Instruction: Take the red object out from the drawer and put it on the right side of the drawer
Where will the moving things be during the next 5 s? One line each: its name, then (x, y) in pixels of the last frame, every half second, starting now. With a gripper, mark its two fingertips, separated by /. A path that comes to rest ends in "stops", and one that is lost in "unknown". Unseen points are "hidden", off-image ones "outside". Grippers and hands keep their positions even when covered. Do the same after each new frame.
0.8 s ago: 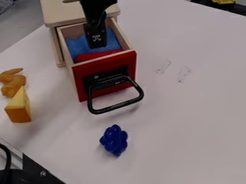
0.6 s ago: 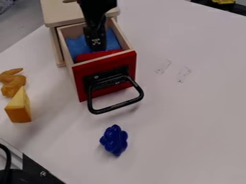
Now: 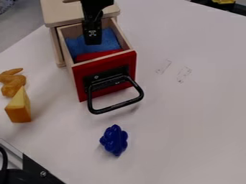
red rectangular block: (100, 57) (100, 57) (100, 57) (100, 57) (99, 56) (97, 41) (107, 22) (144, 28) (168, 66) (174, 91) (178, 102)
blue cloth: (93, 45) (93, 45) (93, 45) (93, 45) (93, 45) (91, 45) (92, 41) (90, 41) (88, 43) stops
black robot gripper: (93, 44)/(90, 25) (91, 51)/(87, 32) (89, 58)/(86, 39) (88, 65)/(86, 45) (88, 65)/(86, 50) (86, 53)/(84, 40) (94, 38)/(92, 25) (129, 45)/(127, 32) (153, 82)/(152, 67) (160, 104)/(159, 89) (165, 113)/(163, 97)

